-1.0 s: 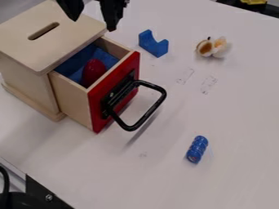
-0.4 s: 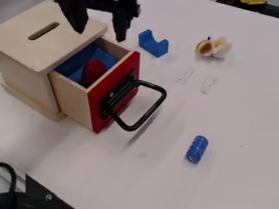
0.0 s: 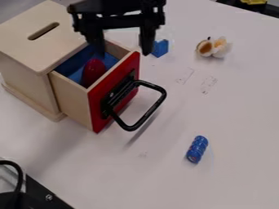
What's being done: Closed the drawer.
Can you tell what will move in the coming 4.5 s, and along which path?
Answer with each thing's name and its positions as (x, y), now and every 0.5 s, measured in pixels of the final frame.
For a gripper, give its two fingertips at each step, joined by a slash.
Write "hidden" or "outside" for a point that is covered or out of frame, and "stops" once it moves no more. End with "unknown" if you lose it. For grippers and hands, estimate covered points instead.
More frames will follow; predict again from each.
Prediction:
wooden drawer with red front: (99, 83) (99, 83) (99, 83) (99, 83) (99, 83) (89, 79) (77, 71) (68, 65) stops
black robot gripper: (100, 57)/(147, 55) (122, 80)/(162, 66) (129, 96)/(158, 75) (125, 104)/(151, 80) (114, 108)/(141, 83) (102, 101)/(126, 78) (86, 88)/(111, 67) (74, 78)/(98, 58) (74, 77)/(97, 57) (85, 63)/(113, 44)

